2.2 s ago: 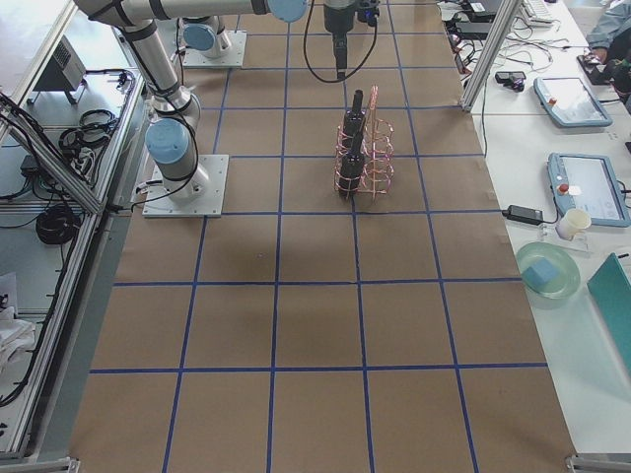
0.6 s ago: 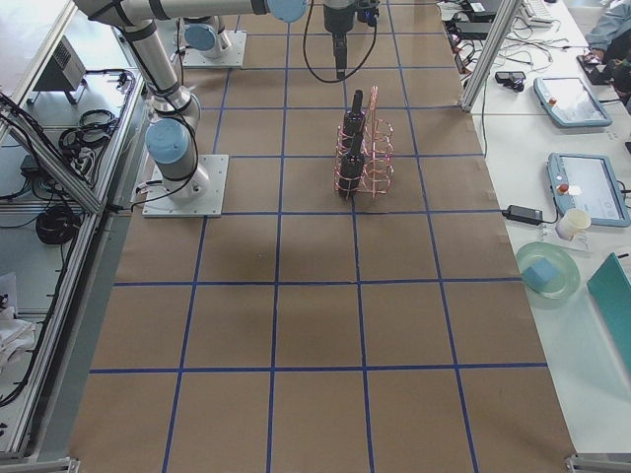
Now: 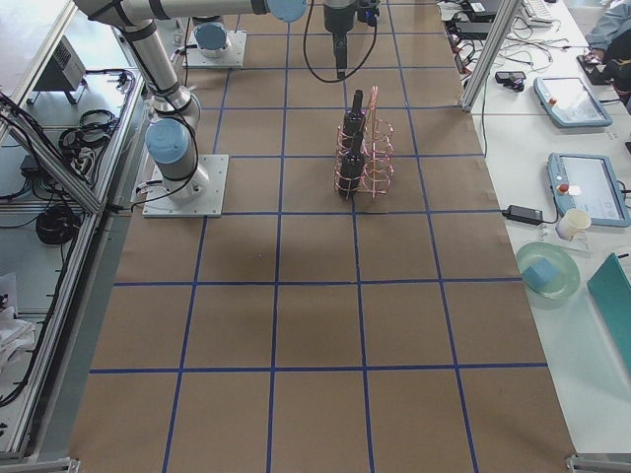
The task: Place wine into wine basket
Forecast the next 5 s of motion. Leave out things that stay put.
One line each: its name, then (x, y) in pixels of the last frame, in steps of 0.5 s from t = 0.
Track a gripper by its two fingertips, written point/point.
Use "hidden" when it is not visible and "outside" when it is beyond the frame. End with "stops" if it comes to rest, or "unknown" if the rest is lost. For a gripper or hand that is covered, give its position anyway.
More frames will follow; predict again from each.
robot's left gripper: outside outside outside outside outside outside outside outside outside outside/(360, 4) (338, 20)/(338, 24)

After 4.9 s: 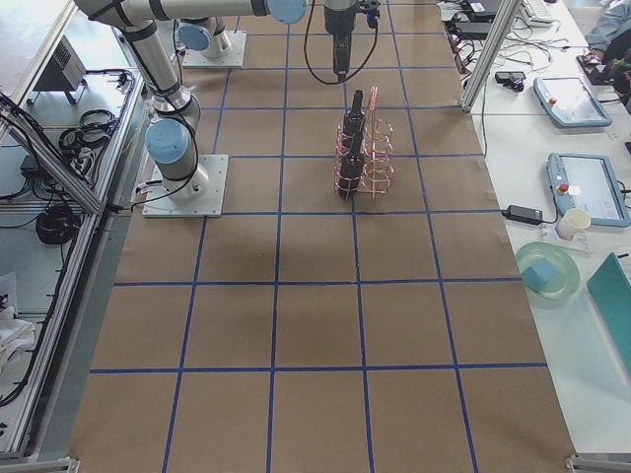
dark wine bottle: (341, 45) (333, 52) (324, 58) stops
robot's left gripper: (342, 16)/(342, 21) (328, 31)/(328, 36) (323, 34)/(323, 39) (323, 33)/(323, 39) (331, 7)/(333, 21) outside outside outside outside outside outside
robot's right gripper: (340, 63)/(341, 82) (339, 63)/(341, 82) (339, 63)/(341, 83) (339, 63)/(340, 82) (339, 57)/(338, 77) (330, 41)/(328, 59) (325, 25)/(322, 41) (322, 17)/(317, 33) (322, 23)/(318, 37) (324, 28)/(320, 42) (325, 30)/(321, 43)

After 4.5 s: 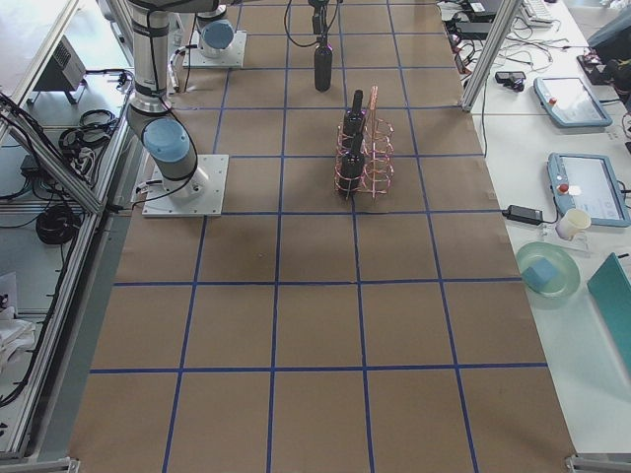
dark wine bottle: (323, 60) (323, 60) (324, 59) (325, 57) (325, 55) (326, 56) (337, 77) (349, 98) (352, 109) (353, 116) (353, 120)
robot's right gripper: (324, 28)/(320, 42) (325, 30)/(321, 43) (324, 33)/(321, 43) (323, 37)/(322, 42) (326, 32)/(324, 38) (328, 27)/(327, 32) (337, 49)/(336, 56) (352, 72)/(350, 80) (357, 84)/(355, 91) (355, 89)/(353, 97) (356, 90)/(354, 98)

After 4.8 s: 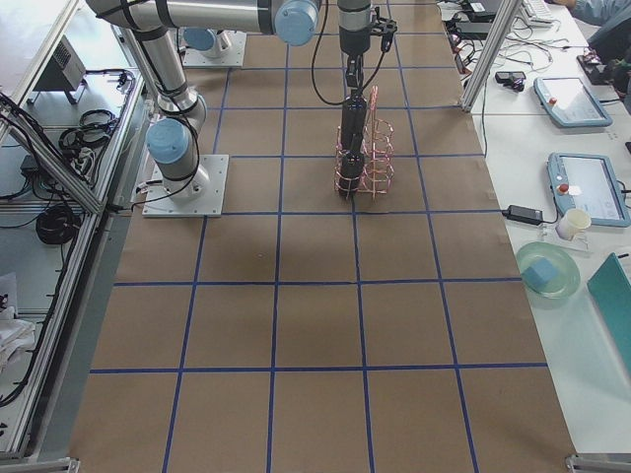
dark wine bottle: (353, 119) (354, 121) (355, 123) (355, 126) (354, 131) (354, 135) (353, 140) (352, 145) stops
robot's left gripper: outside outside/(318, 0) outside/(319, 6) outside/(320, 10) outside/(326, 6) outside/(331, 0) outside outside stops
robot's right gripper: (356, 89)/(354, 97) (355, 92)/(353, 100) (356, 94)/(355, 101) (357, 95)/(356, 102) (355, 98)/(353, 106) (357, 107)/(356, 114) (355, 117)/(354, 125) (354, 121)/(353, 128) (352, 123)/(351, 130) (359, 103)/(356, 120) (345, 68)/(342, 89)

